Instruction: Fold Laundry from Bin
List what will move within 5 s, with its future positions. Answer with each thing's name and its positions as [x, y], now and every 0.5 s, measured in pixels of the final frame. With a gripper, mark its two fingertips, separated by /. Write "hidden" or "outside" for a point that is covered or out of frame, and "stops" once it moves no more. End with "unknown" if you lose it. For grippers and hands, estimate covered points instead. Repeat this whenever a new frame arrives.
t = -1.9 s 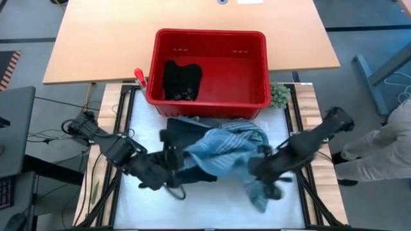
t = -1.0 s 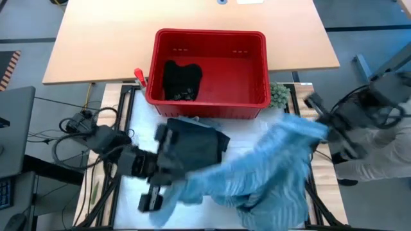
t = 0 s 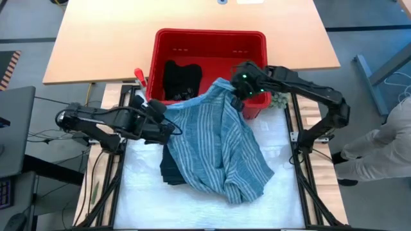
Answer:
blue striped shirt: [216, 145] [216, 145] [216, 145] [216, 145] [217, 145] [218, 144] [213, 146] [212, 150] stops
robot's left gripper: [163, 107]/[163, 107] [164, 110]/[164, 110] [165, 109]/[165, 109] [169, 111]/[169, 111] [169, 111]/[169, 111] [157, 113]/[157, 113] [156, 124]/[159, 128] [215, 130]/[215, 141] [245, 128]/[243, 138] [246, 136]/[244, 144] [240, 131]/[240, 131]
robot's right gripper: [232, 94]/[233, 93] [251, 105]/[257, 97] [252, 126]/[258, 119] [246, 130]/[252, 124] [248, 131]/[248, 131] [262, 123]/[262, 123] [252, 128]/[252, 128] [249, 136]/[249, 136] [247, 141]/[247, 140] [248, 141]/[248, 140] [249, 140]/[250, 135]

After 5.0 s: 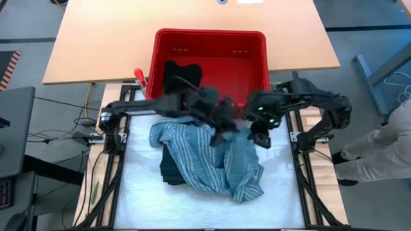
blue striped shirt: [211, 153] [206, 146] [201, 139] [197, 133] [198, 134] [203, 145] [209, 156] [222, 176] [203, 149] [200, 155] [198, 160]
robot's left gripper: [240, 131]/[240, 131] [200, 78]/[200, 79] [186, 68]/[186, 68] [185, 68]/[185, 68] [189, 61]/[189, 61] [148, 38]/[148, 38] [138, 128]/[138, 128] [137, 129]/[137, 129] [142, 66]/[142, 66] [143, 79]/[143, 79] [135, 99]/[135, 99]
robot's right gripper: [249, 140]/[250, 135] [261, 152]/[263, 146] [237, 162]/[241, 154] [234, 154]/[239, 148] [251, 134]/[251, 134] [285, 104]/[285, 104] [315, 161]/[315, 161] [317, 134]/[317, 134] [270, 123]/[270, 123] [249, 155]/[249, 155] [253, 165]/[252, 159]

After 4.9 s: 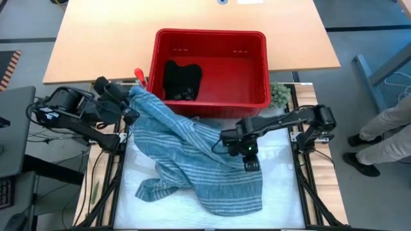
robot's left gripper: [135, 93]/[135, 93] [136, 122]/[136, 122] [132, 111]/[132, 111] [127, 113]/[127, 113] [121, 119]/[123, 124] [139, 120]/[144, 125] [166, 118]/[169, 124] [190, 116]/[193, 122] [194, 124]/[197, 131] [186, 123]/[189, 130] [182, 118]/[182, 118]
robot's right gripper: [252, 166]/[251, 161] [244, 160]/[245, 154] [249, 163]/[250, 158] [256, 161]/[259, 156] [257, 160]/[260, 155] [254, 160]/[257, 155] stops

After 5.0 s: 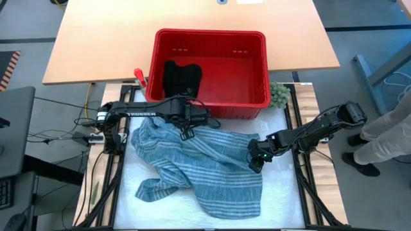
robot's left gripper: [182, 118]/[182, 118] [174, 130]/[174, 130] [179, 165]/[179, 165] [178, 170]/[179, 170] [160, 136]/[166, 140] [176, 122]/[180, 127] [179, 124]/[181, 129] [169, 128]/[170, 132] [156, 120]/[156, 120] [132, 123]/[132, 123] [129, 131]/[129, 131]
robot's right gripper: [253, 163]/[256, 158] [254, 169]/[257, 165] [248, 159]/[249, 154] [210, 146]/[210, 141] [204, 143]/[205, 140] [204, 142]/[205, 139] [204, 142]/[205, 140] [204, 142]/[205, 140] [206, 142]/[207, 140] [212, 130]/[213, 128] [221, 119]/[223, 117]

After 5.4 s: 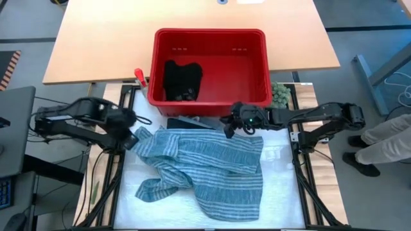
blue striped shirt: [200, 169] [200, 169] [200, 169] [200, 169] [200, 169] [200, 169] [200, 170] [200, 170] [200, 168] [200, 167] [193, 165]
robot's left gripper: [130, 141]/[131, 141] [125, 149]/[126, 150] [141, 162]/[140, 165] [136, 185]/[134, 188] [143, 197]/[140, 206] [142, 202]/[141, 205] [136, 218]/[136, 218] [134, 215]/[134, 215] [129, 189]/[129, 189] [122, 152]/[122, 152] [112, 158]/[112, 158]
robot's right gripper: [219, 119]/[221, 117] [231, 152]/[231, 150] [248, 196]/[248, 192] [243, 212]/[243, 208] [251, 221]/[249, 215] [259, 228]/[256, 217] [257, 226]/[255, 217] [252, 224]/[250, 217] [262, 222]/[262, 222] [269, 214]/[269, 214] [269, 189]/[269, 189]

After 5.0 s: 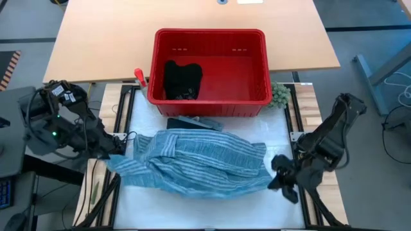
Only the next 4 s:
blue striped shirt: [193, 165] [191, 155] [186, 140] [188, 145] [189, 146] [190, 147] [191, 148] [196, 150] [196, 150]
robot's left gripper: [112, 158]/[112, 158] [106, 130]/[106, 130] [104, 95]/[104, 95] [110, 114]/[110, 114] [114, 116]/[114, 116] [119, 120]/[119, 120] [123, 126]/[122, 129] [130, 139]/[131, 144] [142, 138]/[143, 144]
robot's right gripper: [269, 189]/[269, 189] [272, 166]/[272, 166] [272, 145]/[272, 145] [268, 138]/[268, 138] [257, 144]/[261, 141] [232, 138]/[235, 133] [210, 149]/[212, 144] stops

